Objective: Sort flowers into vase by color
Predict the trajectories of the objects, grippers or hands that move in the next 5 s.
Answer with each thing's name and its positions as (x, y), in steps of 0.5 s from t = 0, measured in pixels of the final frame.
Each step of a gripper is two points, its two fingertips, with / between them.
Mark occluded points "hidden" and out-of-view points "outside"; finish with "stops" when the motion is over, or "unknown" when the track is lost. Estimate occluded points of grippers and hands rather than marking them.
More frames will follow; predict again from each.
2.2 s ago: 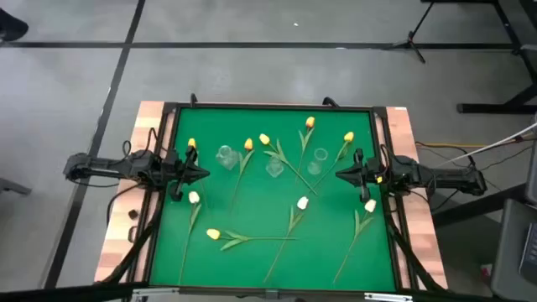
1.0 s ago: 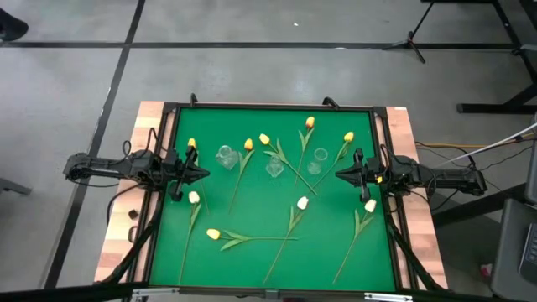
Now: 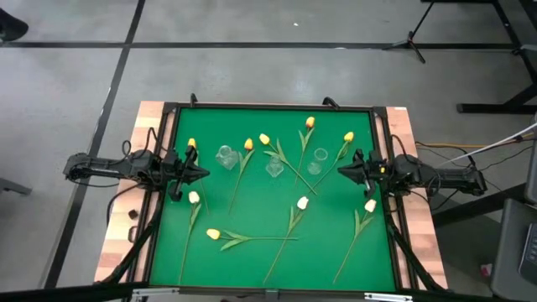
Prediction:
robot's left gripper: (209, 174)/(209, 174) (208, 173)/(208, 173) (205, 153)/(205, 153) (200, 136)/(201, 139) (196, 127)/(197, 132) (195, 126)/(196, 131) (198, 129)/(199, 134) stops
robot's right gripper: (338, 171)/(338, 170) (344, 162)/(344, 161) (343, 156)/(343, 155) (360, 146)/(361, 136) (341, 171)/(343, 166) (348, 223)/(351, 221) (352, 233)/(357, 233) (359, 240)/(365, 239) (357, 238)/(364, 238) (349, 232)/(356, 232) (346, 222)/(353, 223)

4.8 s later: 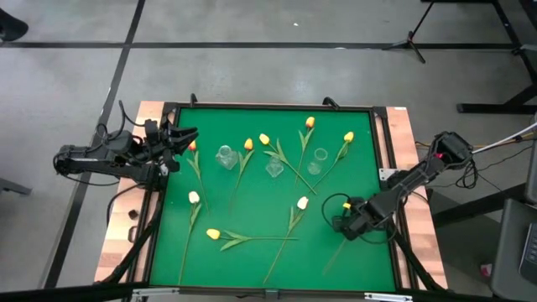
white tulip with green stem: (354, 227) (352, 221) (349, 200) (347, 174) (342, 145) (312, 124) (266, 115) (243, 115) (236, 119) (232, 123) (232, 129)
robot's right gripper: (346, 228)/(353, 228) (351, 220)/(351, 220) (344, 204)/(345, 204) (342, 180)/(342, 180) (336, 145)/(336, 145) (312, 125)/(312, 125) (260, 118)/(260, 118) (237, 118)/(237, 118) (233, 122)/(233, 122) (229, 126)/(229, 125) (228, 132)/(231, 128)

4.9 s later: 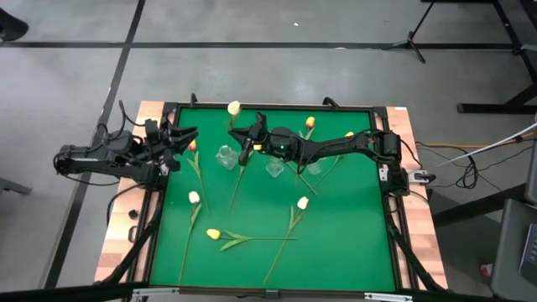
white tulip with green stem: (231, 127) (237, 137) (234, 133) (237, 133) stops
robot's left gripper: (198, 129)/(199, 133) (199, 132)/(201, 136) (200, 132)/(202, 137) (200, 132)/(202, 137) (202, 149)/(204, 152) (211, 181)/(213, 185) (207, 204)/(209, 207) (195, 206)/(199, 209) (192, 215)/(196, 217) (187, 215)/(191, 217) (189, 219)/(193, 220)
robot's right gripper: (229, 132)/(230, 129) (227, 135)/(232, 127) (221, 112)/(226, 103) (231, 77)/(238, 68) (248, 44)/(257, 34) (260, 48)/(268, 36) (270, 51)/(279, 40) (277, 59)/(285, 48) (276, 69)/(283, 58) (279, 73)/(285, 63) (280, 77)/(287, 66)

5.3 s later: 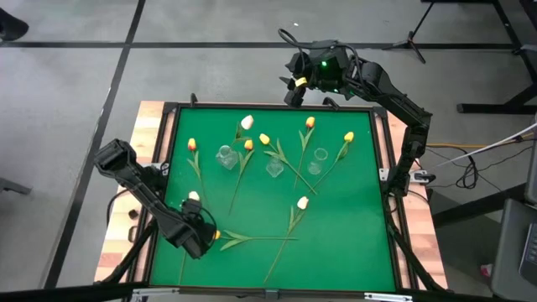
white tulip with green stem: (190, 227) (190, 227) (190, 227) (193, 227) (200, 216) (211, 192) (207, 162) (212, 157) (223, 162) (235, 165) (239, 163)
robot's left gripper: (189, 222)/(193, 224) (190, 223)/(194, 225) (189, 224)/(193, 226) (192, 225)/(192, 225) (207, 214)/(207, 214) (216, 191)/(216, 191) (213, 161)/(213, 161) (210, 154)/(210, 154) (234, 173)/(234, 173) (235, 166)/(235, 167) (240, 163)/(240, 163)
robot's right gripper: (281, 77)/(287, 66) (281, 78)/(287, 67) (282, 79)/(288, 68) (279, 83)/(284, 71) (272, 102)/(274, 91) (277, 124)/(276, 113) (248, 159)/(245, 147) (237, 166)/(236, 154) (234, 171)/(233, 160) stops

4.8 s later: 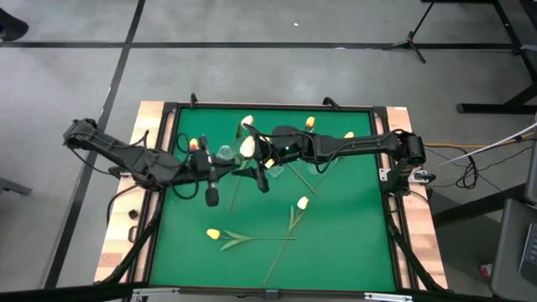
white tulip with green stem: (239, 164) (238, 162) (238, 160) (235, 149) (234, 140) (232, 132) (231, 132) (231, 131) (230, 133) (229, 137) (228, 140)
robot's left gripper: (239, 165)/(239, 165) (240, 163)/(240, 164) (240, 163)/(240, 164) (234, 147)/(236, 152) (204, 126)/(210, 132) (199, 129)/(205, 135) stops
robot's right gripper: (231, 173)/(230, 162) (232, 172)/(231, 162) (232, 167)/(232, 165) (231, 160)/(231, 160) (231, 144)/(231, 144) (228, 133)/(228, 133) (230, 136)/(230, 136) (229, 137)/(229, 137) (226, 136)/(226, 136) (228, 142)/(228, 142) (226, 143)/(226, 142)

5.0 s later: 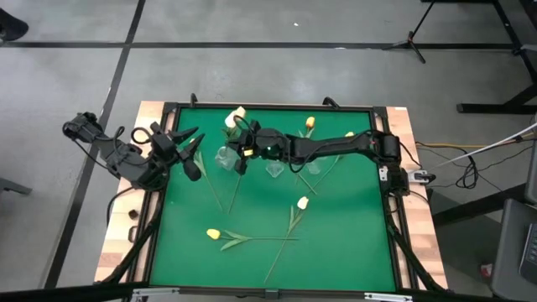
robot's left gripper: (199, 128)/(204, 134) (199, 127)/(204, 133) (199, 127)/(204, 133) (199, 129)/(204, 134) (199, 129)/(204, 134) (204, 136)/(209, 142) (209, 148)/(212, 155) stops
robot's right gripper: (226, 143)/(226, 142) (225, 141)/(228, 134) (220, 125)/(224, 115) (226, 126)/(228, 116) (229, 128)/(233, 110) (259, 118)/(265, 98) (296, 158)/(300, 141) (299, 215)/(297, 196) (285, 225)/(281, 206) (290, 236)/(284, 219) (292, 234)/(287, 218)

